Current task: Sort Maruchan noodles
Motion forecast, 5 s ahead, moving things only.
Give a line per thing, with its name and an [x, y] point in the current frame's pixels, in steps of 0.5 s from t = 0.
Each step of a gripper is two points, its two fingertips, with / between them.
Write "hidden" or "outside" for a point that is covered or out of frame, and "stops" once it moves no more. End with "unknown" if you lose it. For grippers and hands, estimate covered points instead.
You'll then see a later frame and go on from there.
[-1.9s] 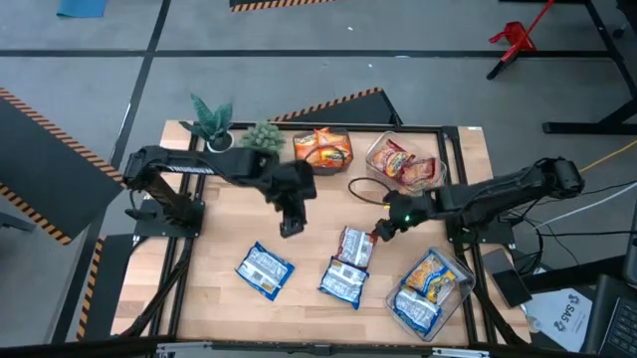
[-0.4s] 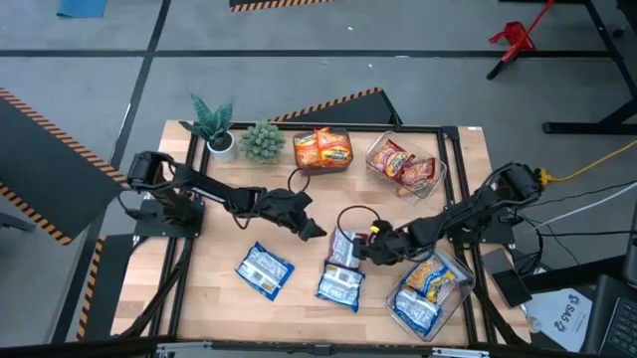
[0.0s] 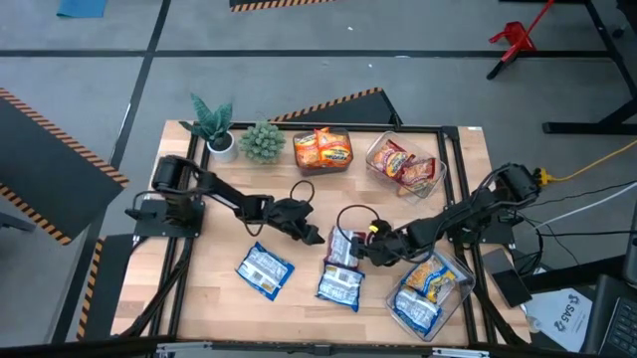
red noodle packet: [344, 248] [342, 246] [341, 246] [340, 246] [338, 246] [336, 246] [332, 246] stops
robot's left gripper: [318, 239]/[325, 242] [322, 246]/[329, 247] [321, 247]/[327, 247] [324, 236]/[322, 237] [314, 216]/[317, 220] [294, 223]/[302, 230] [308, 226]/[320, 233] [305, 238]/[318, 244] [314, 245]/[326, 248] [318, 244]/[329, 248] [319, 247]/[329, 249]
robot's right gripper: [350, 249]/[365, 251] [347, 242]/[362, 244] [345, 242]/[360, 243] [343, 244]/[357, 242] [342, 245]/[356, 242] [339, 244]/[353, 242] [336, 244]/[349, 243] [332, 245]/[344, 244] [331, 245]/[344, 244] [333, 245]/[341, 243] [334, 247]/[337, 246]

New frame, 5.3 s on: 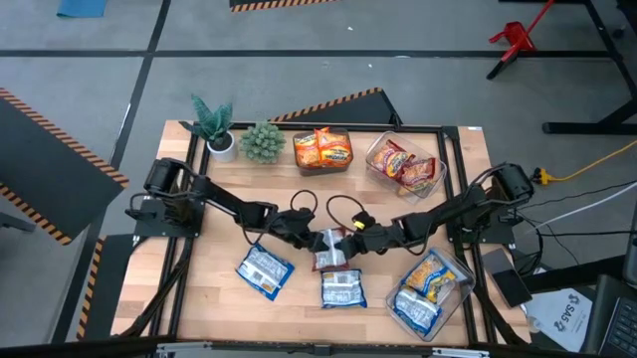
red noodle packet: [329, 250] [325, 244] [321, 239] [318, 235] [318, 235] [322, 235] [336, 240] stops
robot's left gripper: [321, 245]/[331, 248] [322, 239]/[331, 241] [326, 233]/[334, 235] [326, 233]/[332, 236] [326, 234]/[331, 236] [328, 232]/[333, 234] [337, 212]/[341, 215] [328, 200]/[332, 207] [314, 217]/[321, 226] [318, 225]/[328, 231] [324, 231]/[333, 236]
robot's right gripper: [333, 244]/[336, 242] [330, 234]/[332, 233] [324, 232]/[327, 230] [325, 230]/[328, 229] [325, 231]/[329, 228] [330, 226]/[338, 222] [354, 204]/[360, 199] [366, 210]/[373, 202] [348, 243]/[358, 237] [350, 240]/[362, 239] [340, 242]/[351, 242]

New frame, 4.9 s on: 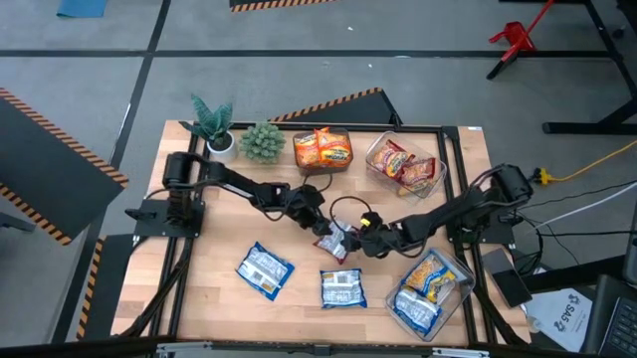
red noodle packet: [337, 240] [335, 241] [336, 242] [340, 235] [355, 205] [367, 151] [379, 132] [398, 135] [405, 164] [407, 167] [406, 169]
robot's left gripper: [322, 229]/[332, 235] [327, 235]/[335, 239] [330, 236]/[334, 239] [333, 230]/[337, 232] [347, 206]/[350, 209] [358, 142]/[363, 148] [368, 128]/[373, 136] [391, 131]/[394, 140] [398, 154]/[397, 162] [398, 156]/[397, 164] [400, 156]/[399, 169]
robot's right gripper: [341, 242]/[353, 242] [338, 240]/[350, 239] [337, 242]/[348, 239] [346, 244]/[357, 239] [370, 234]/[380, 228] [399, 226]/[403, 221] [427, 189]/[425, 187] stops

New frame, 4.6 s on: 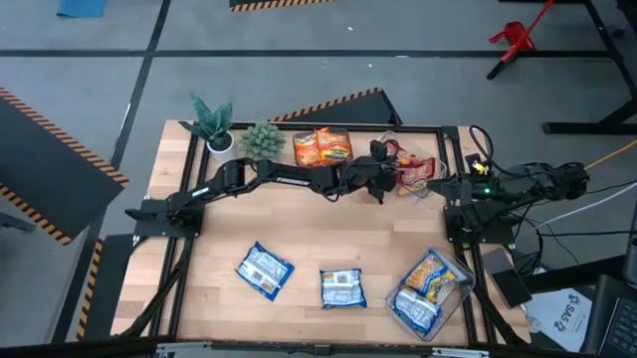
robot's left gripper: [399, 157]/[398, 165] [400, 157]/[400, 171] [395, 169]/[394, 184] [395, 170]/[393, 185] [390, 166]/[389, 180] [387, 163]/[387, 177] [384, 163]/[383, 177] [378, 159]/[378, 174] [362, 155]/[364, 172] [344, 148]/[348, 166] [334, 155]/[338, 174]
robot's right gripper: [425, 187]/[426, 184] [425, 187]/[426, 184] [409, 194]/[417, 186] [400, 196]/[413, 188] [410, 186]/[425, 185] [396, 187]/[410, 179] [402, 184]/[416, 176] [413, 180]/[428, 175] [391, 175]/[404, 166] [393, 173]/[407, 164] [410, 163]/[426, 157]

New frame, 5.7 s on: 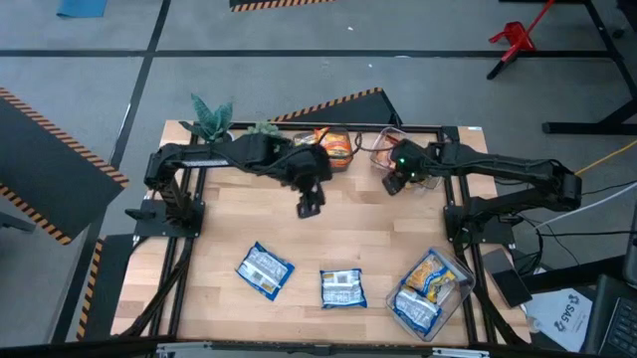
blue noodle packet: [342, 288] [342, 288] [342, 288] [340, 282] [337, 279] [334, 284] [329, 285] [340, 298] stops
robot's left gripper: [320, 180]/[323, 197] [291, 203]/[295, 221] [296, 250]/[299, 265] [293, 244]/[300, 257] [294, 240]/[301, 251] [294, 241]/[302, 252] [299, 246]/[303, 263] [300, 249]/[299, 268] [321, 272]/[319, 290] [322, 277]/[326, 289] [321, 272]/[326, 285]
robot's right gripper: [389, 180]/[402, 171] [368, 233]/[372, 218] [358, 287]/[355, 269] [351, 313]/[345, 294] [346, 295]/[344, 279] [342, 289]/[342, 289] [336, 292]/[336, 292] [332, 269]/[332, 269] [356, 292]/[355, 289] [361, 320]/[351, 297] [358, 308]/[346, 288]

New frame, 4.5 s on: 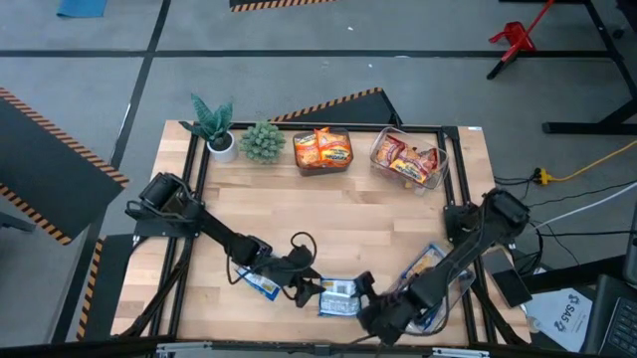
blue noodle packet: [340, 298] [337, 295] [336, 294] [336, 299] [338, 310] [334, 298] [328, 281] [321, 273] [315, 268] [315, 264] [316, 260]
robot's left gripper: [322, 277]/[326, 289] [321, 272]/[326, 285] [317, 275]/[323, 287] [320, 282]/[324, 294] [317, 282]/[315, 298] [309, 283]/[302, 302] [312, 270]/[308, 288] [315, 262]/[311, 280] [320, 259]/[317, 279] [319, 257]/[316, 272] [321, 251]/[319, 264]
robot's right gripper: [361, 320]/[351, 297] [358, 308]/[346, 288] [345, 298]/[339, 285] [346, 293]/[345, 292] [352, 311]/[351, 311] [348, 298]/[348, 298] [343, 281]/[343, 281] [333, 276]/[333, 276] [325, 264]/[325, 264] [323, 265]/[323, 265] [337, 274]/[333, 264]

